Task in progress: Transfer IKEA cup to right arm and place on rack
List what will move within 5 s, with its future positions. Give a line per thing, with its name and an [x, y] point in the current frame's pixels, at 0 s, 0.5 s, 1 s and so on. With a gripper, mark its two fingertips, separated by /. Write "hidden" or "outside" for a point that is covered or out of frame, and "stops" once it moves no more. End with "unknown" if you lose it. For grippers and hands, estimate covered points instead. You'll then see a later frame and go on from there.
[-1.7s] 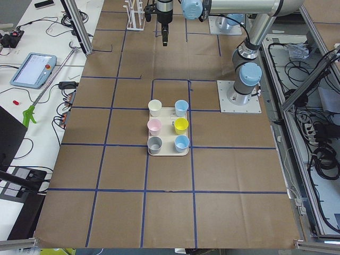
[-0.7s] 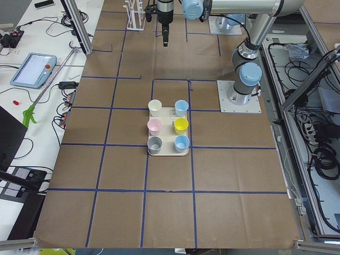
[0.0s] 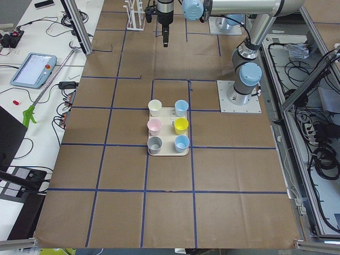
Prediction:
cream white cup: [155, 108] [155, 108] [155, 108] [155, 108] [155, 108] [155, 108] [155, 108] [155, 108] [154, 105] [151, 89] [148, 62]
robot's left gripper: [166, 47]/[166, 37] [163, 56]/[163, 44] [160, 74]/[161, 62] [154, 86]/[155, 74] [151, 98]/[153, 85] [154, 105]/[155, 93] [158, 107]/[158, 96] [158, 107]/[158, 99] [157, 105]/[157, 105] [151, 88]/[151, 88] [148, 54]/[148, 53]

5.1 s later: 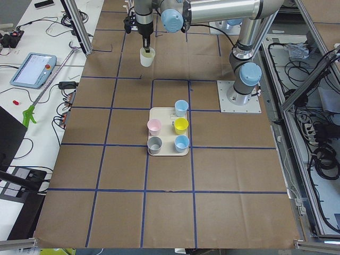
cream white cup: [147, 57] [145, 36] [145, 21] [146, 20] [151, 18] [157, 17] stops
robot's left gripper: [149, 49]/[149, 48] [148, 27]/[148, 26] [145, 13]/[145, 12] [147, 13]/[147, 12] [160, 16]/[160, 16] [165, 14]/[166, 13] stops
robot's right gripper: outside outside outside outside/[164, 3] outside/[166, 7] [159, 2]/[165, 15] [159, 5]/[164, 17] [159, 7]/[165, 19] [158, 8]/[164, 20] [155, 8]/[162, 19] [155, 8]/[161, 20]

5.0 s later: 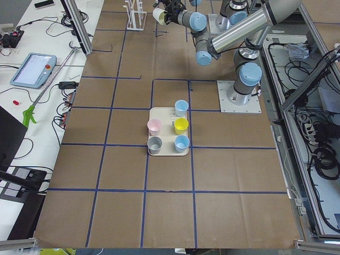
cream white cup: [160, 16] [160, 16] [160, 16] [160, 16] [160, 16] [156, 14] [150, 10] [145, 6] hidden hidden hidden
robot's left gripper: [165, 13]/[166, 13] [165, 13]/[166, 13] [165, 13]/[166, 13] [165, 13]/[166, 13] [164, 14]/[166, 12] [161, 18]/[170, 8] [158, 26]/[166, 13] [153, 35]/[158, 20] [155, 47]/[155, 33] [166, 50]/[165, 38] [168, 46]/[167, 36]
robot's right gripper: [155, 8]/[161, 20] [154, 11]/[161, 22] [154, 11]/[161, 22] [155, 14]/[159, 22] [155, 14]/[160, 22] [155, 13]/[159, 21] [147, 9]/[152, 17] [136, 1]/[140, 8] outside outside outside

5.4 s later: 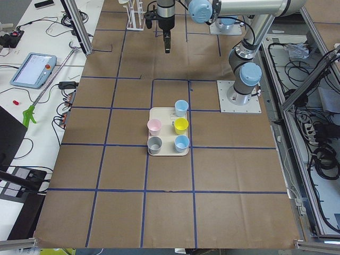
cream white cup: [123, 0] [124, 2] [124, 6] [125, 10] stops
light blue cup: [181, 108] [181, 108] [181, 108] [181, 108] [181, 108] [178, 107] [173, 104] [165, 96] [151, 64] [137, 33] [136, 20]
robot's left gripper: [169, 58]/[168, 46] [182, 80]/[181, 67] [185, 91]/[184, 79] [184, 103]/[184, 91] [182, 108]/[183, 97] [183, 108]/[183, 102] [179, 105]/[179, 104] [165, 91]/[165, 91] [146, 62]/[146, 62] [138, 29]/[138, 29] [136, 9]/[136, 9]
robot's right gripper: outside [120, 1]/outside [120, 3]/outside outside outside outside outside outside outside outside/[156, 1] outside/[156, 1]

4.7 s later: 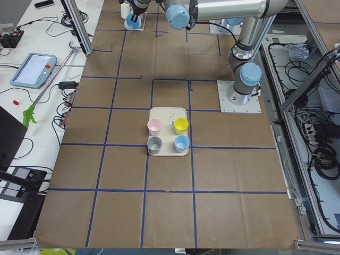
light blue cup: [132, 22] [138, 19] [144, 15] [150, 12] [153, 12] [157, 12] stops
robot's left gripper: [136, 20]/[136, 19] [138, 8]/[138, 8] [146, 11]/[146, 11] [158, 10]/[158, 10] [164, 12]/[164, 11] [165, 11]/[165, 11] [165, 11]/[165, 10] [165, 10]/[165, 10] [165, 10]/[165, 10] [164, 10]/[165, 9] [161, 12]/[167, 7]
robot's right gripper: outside/[156, 1] outside/[156, 2] outside/[157, 6] outside/[158, 9] [151, 1]/[159, 13] [152, 3]/[160, 15] [154, 5]/[161, 17] [152, 7]/[160, 18] [152, 8]/[159, 18] stops

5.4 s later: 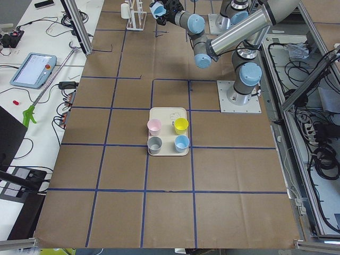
light blue cup: [158, 10] [146, 4] hidden hidden hidden hidden hidden hidden hidden hidden [129, 1]
robot's left gripper: [157, 16]/[168, 7] [150, 25]/[160, 13] [141, 41]/[146, 28] [151, 53]/[152, 41] [168, 49]/[167, 38] [169, 48]/[168, 38] [165, 48]/[164, 37] stops
robot's right gripper: [151, 9]/[157, 17] [139, 1]/[145, 10] outside outside outside outside outside outside outside outside outside

